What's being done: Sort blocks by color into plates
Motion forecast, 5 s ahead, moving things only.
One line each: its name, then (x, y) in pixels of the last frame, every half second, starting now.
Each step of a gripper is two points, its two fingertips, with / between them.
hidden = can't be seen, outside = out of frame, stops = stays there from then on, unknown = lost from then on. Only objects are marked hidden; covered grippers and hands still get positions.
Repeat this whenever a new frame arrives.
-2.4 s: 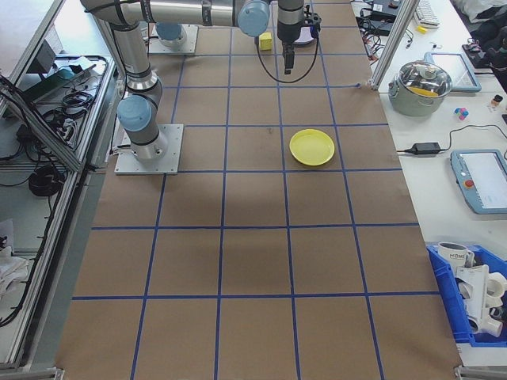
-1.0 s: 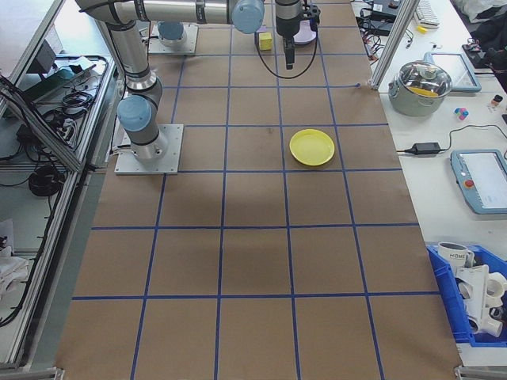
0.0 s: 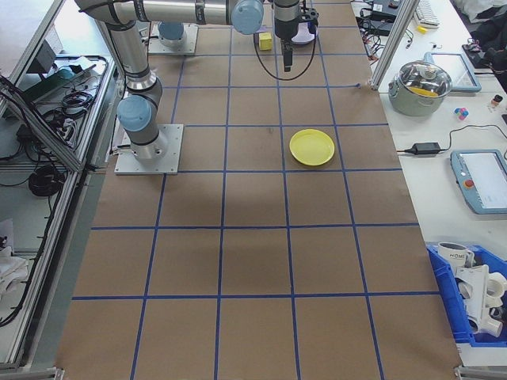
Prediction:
robot's left gripper: (290, 5)/(275, 10) (286, 14)/(271, 18) (281, 18)/(265, 20) (273, 22)/(257, 22) (269, 27)/(253, 24) (268, 27)/(252, 25) (267, 31)/(252, 29) (268, 32)/(252, 31) (266, 35)/(254, 34) (261, 35)/(260, 35) (262, 31)/(262, 31)
robot's right gripper: (285, 54)/(287, 71) (277, 55)/(278, 71) (273, 54)/(274, 69) (267, 49)/(268, 65) (267, 52)/(268, 68) stops

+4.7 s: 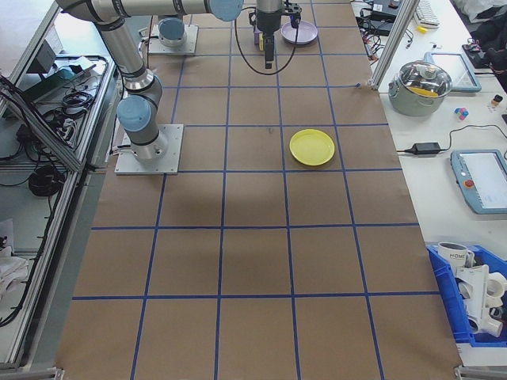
purple block: (260, 34) (272, 25) (285, 17) (295, 17) (300, 21) (302, 26) stops
robot's left gripper: (261, 34)/(261, 34) (264, 27)/(264, 27) (282, 14)/(282, 14) (297, 11)/(297, 11) (300, 18)/(300, 18) (302, 24)/(301, 24) (308, 27)/(297, 27) (314, 21)/(298, 22) (314, 18)/(298, 19) outside (289, 0)/(289, 10)

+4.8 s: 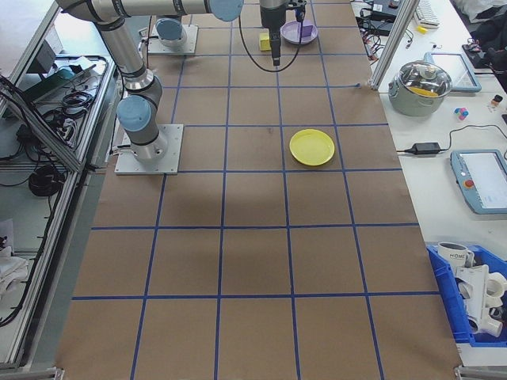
yellow block: (265, 41) (265, 41) (265, 41) (265, 41) (266, 41) (267, 42) (268, 43) (264, 60) (258, 81) (260, 87) (264, 91)
robot's left gripper: outside/(294, 3) (275, 14)/(279, 23) (270, 29)/(275, 38) (270, 35)/(272, 44) (265, 43)/(266, 47) (266, 44)/(266, 44) (268, 43)/(268, 43) (258, 61)/(258, 61) (254, 83)/(254, 83) (262, 91)/(262, 91) (264, 93)/(265, 93)

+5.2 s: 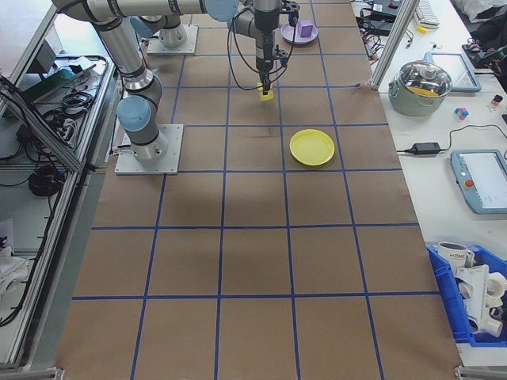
robot's left gripper: (264, 92)/(265, 95) (264, 89)/(267, 101) (267, 84)/(271, 95) (275, 54)/(276, 64) outside/(273, 12) outside outside outside outside outside outside
robot's right gripper: (268, 52)/(268, 68) (267, 51)/(267, 67) (267, 51)/(268, 67) (271, 53)/(273, 69) (275, 56)/(278, 72) (272, 60)/(276, 74) (268, 73)/(273, 86) (264, 83)/(267, 96) (265, 95)/(265, 97) (272, 96)/(272, 96) (279, 91)/(279, 91)

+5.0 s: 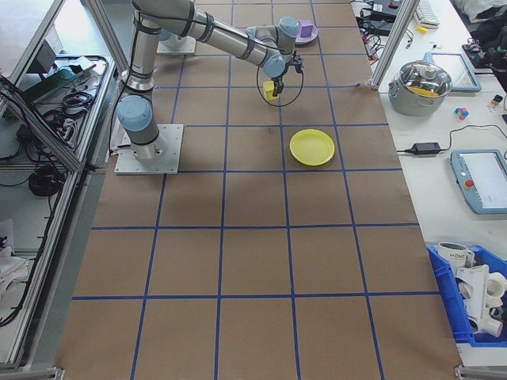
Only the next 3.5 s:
yellow block: (271, 90) (286, 105) (302, 119) (313, 132) (314, 139) stops
robot's right gripper: (277, 91)/(277, 91) (299, 94)/(299, 94) (315, 116)/(315, 116) (314, 124)/(322, 138) (313, 129)/(321, 144) (308, 110)/(314, 125) (284, 73)/(284, 90) (263, 51)/(261, 66)

